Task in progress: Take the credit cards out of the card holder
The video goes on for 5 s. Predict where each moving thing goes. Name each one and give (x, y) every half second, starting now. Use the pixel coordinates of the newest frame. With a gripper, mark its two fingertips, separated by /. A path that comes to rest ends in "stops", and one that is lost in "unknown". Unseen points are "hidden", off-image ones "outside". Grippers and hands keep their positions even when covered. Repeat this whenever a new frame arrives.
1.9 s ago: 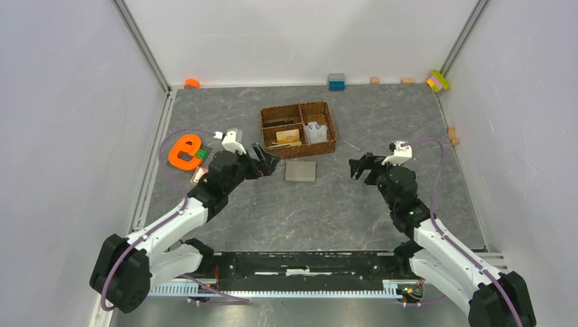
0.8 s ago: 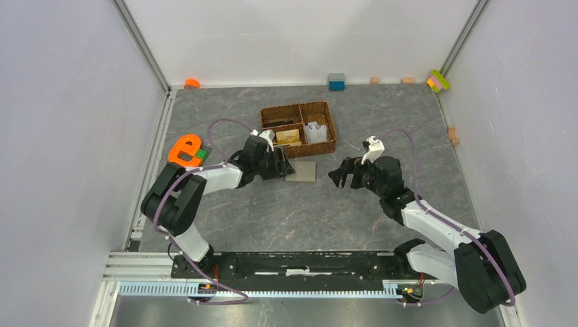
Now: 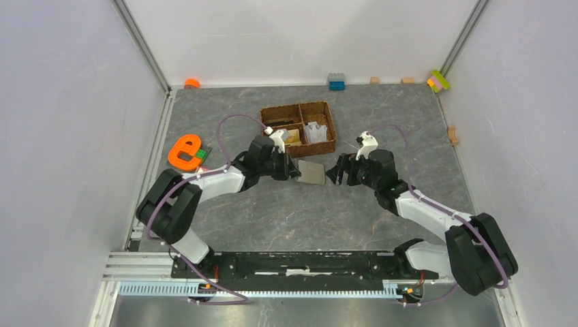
robot's left gripper: (300, 174)/(300, 174) (310, 181)/(310, 181) (312, 183)/(312, 183) (313, 182)/(313, 182) (318, 181)/(324, 184) (320, 182)/(326, 186) (309, 174)/(318, 179) (292, 175)/(302, 176) (299, 183)/(309, 185) (304, 183)/(308, 184) (304, 178)/(304, 178)
robot's right gripper: (327, 172)/(345, 169) (325, 178)/(335, 176) (323, 181)/(323, 181) (311, 188)/(312, 188) (314, 185)/(319, 184) (323, 174)/(338, 171) (321, 174)/(334, 172) (320, 176)/(333, 173) (319, 180)/(331, 177) stops

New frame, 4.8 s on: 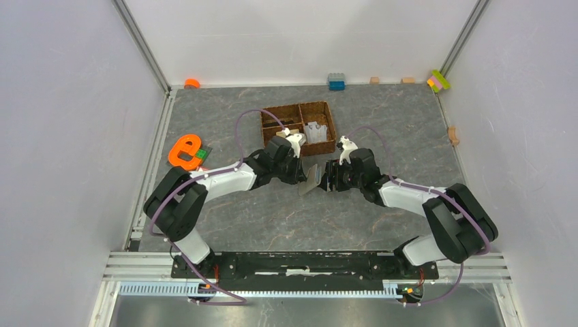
grey card holder: (312, 180) (312, 183) (314, 182) (318, 176) (321, 170) (322, 169) (322, 168) (319, 168) (316, 169) (319, 173) (320, 173)
robot's left gripper: (305, 179)/(305, 179) (303, 178)/(303, 178) (302, 182)/(302, 182) (301, 179)/(302, 179) (292, 172)/(302, 172) (305, 165)/(311, 168) (313, 171)/(315, 172) (312, 172)/(312, 173) (307, 174)/(308, 175) (312, 179)/(312, 179) (313, 176)/(313, 176)
robot's right gripper: (318, 183)/(330, 181) (309, 180)/(324, 175) (311, 184)/(321, 180) (318, 181)/(318, 181) (332, 168)/(332, 168) (340, 163)/(340, 163) (336, 165)/(336, 165) (331, 168)/(342, 160) (326, 170)/(339, 161) (318, 173)/(332, 163) (325, 167)/(340, 160)

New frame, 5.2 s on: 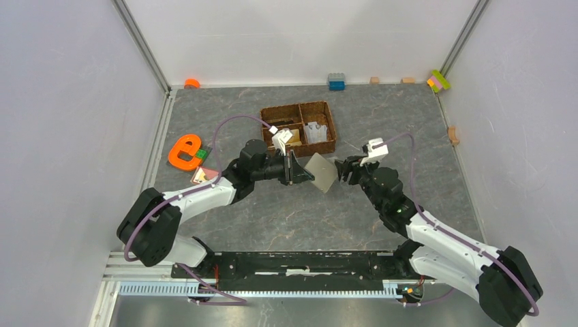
grey card holder: (321, 173) (321, 175) (320, 176) (321, 178) (321, 180) (321, 182) (322, 183) (324, 184) stops
robot's left gripper: (313, 177)/(314, 177) (313, 180)/(314, 180) (313, 181)/(313, 181) (313, 181)/(313, 181) (305, 176)/(312, 177) (294, 178)/(304, 177) (299, 180)/(308, 180) (303, 184)/(313, 185) stops
robot's right gripper: (336, 160)/(353, 156) (339, 160)/(356, 156) (328, 166)/(341, 159) (333, 164)/(333, 164) (333, 166)/(333, 166) (329, 170)/(329, 170) (330, 165)/(330, 165) (333, 164)/(333, 164) (326, 168)/(338, 164) (319, 175)/(338, 165) (344, 169)/(344, 169)

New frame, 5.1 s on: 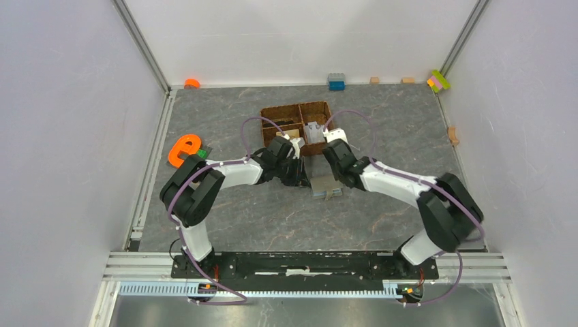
grey card holder: (326, 187) (325, 187) (313, 188) (312, 195) (312, 195) (315, 191) (320, 183) (326, 169) (326, 162) (321, 165) (320, 168)
robot's left gripper: (307, 185)/(310, 186) (307, 187)/(310, 187) (301, 181)/(304, 181) (303, 182)/(306, 183) (303, 182)/(307, 182) (303, 180)/(307, 181) (298, 175)/(307, 176) (302, 174)/(310, 176) (307, 171)/(313, 175) (310, 171)/(313, 175) (310, 175)/(311, 175)
robot's right gripper: (344, 169)/(344, 169) (339, 180)/(339, 180) (326, 195)/(326, 195) (306, 201)/(321, 184) (308, 200)/(323, 184) (318, 187)/(318, 187) (333, 179)/(333, 179) (339, 170)/(339, 170) (344, 168)/(344, 168) (340, 172)/(340, 172) (326, 180)/(336, 170)

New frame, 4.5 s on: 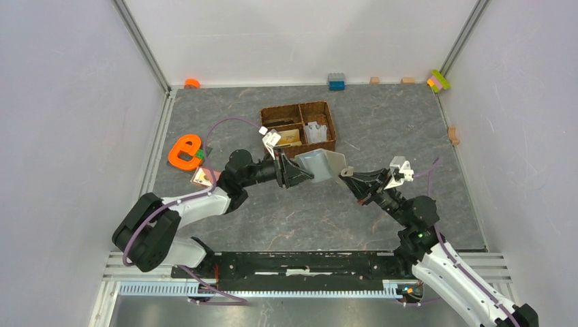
grey card holder: (321, 164) (320, 168) (320, 171) (323, 172) (323, 173) (323, 175) (323, 177) (323, 180) stops
robot's left gripper: (310, 171)/(313, 175) (310, 174)/(310, 175) (312, 177)/(313, 177) (311, 175)/(312, 176) (311, 176)/(312, 177) (310, 178)/(311, 178) (310, 177)/(311, 177) (312, 182)/(313, 182) (311, 182)/(311, 182) (308, 182)/(313, 182) (311, 186)/(313, 185)
robot's right gripper: (340, 172)/(340, 172) (327, 179)/(336, 170) (315, 189)/(328, 174) (319, 180)/(326, 175) (327, 175)/(337, 170) (334, 173)/(355, 166) (336, 169)/(358, 162) (317, 184)/(327, 174) (329, 179)/(329, 179) (328, 191)/(328, 191) (324, 191)/(324, 191)

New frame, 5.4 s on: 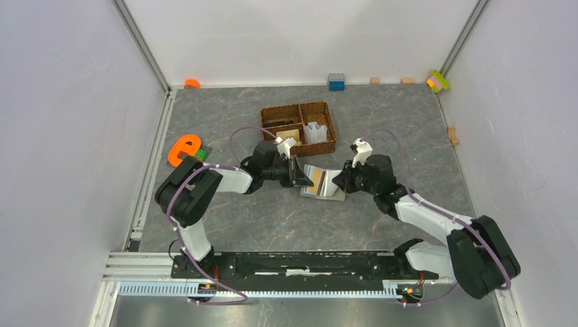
grey card holder: (323, 182) (326, 179) (329, 177) (334, 179) (338, 180) (341, 183) (340, 182) (336, 179) stops
orange credit card: (316, 182) (319, 178) (322, 176) (326, 177) (330, 179) stops
robot's left gripper: (312, 184)/(313, 184) (314, 178)/(315, 178) (318, 178)/(319, 178) (321, 180)/(321, 180) (326, 183)/(326, 183) (328, 188)/(328, 188) (326, 188)/(327, 189) stops
robot's right gripper: (333, 180)/(334, 179) (327, 178)/(332, 177) (331, 176)/(336, 173) (333, 174)/(337, 171) (339, 173)/(341, 172) (341, 172)/(341, 172) (341, 172)/(341, 172) (343, 170)/(343, 170) (341, 174)/(344, 170) (337, 178)/(339, 173) (336, 176)/(336, 176)

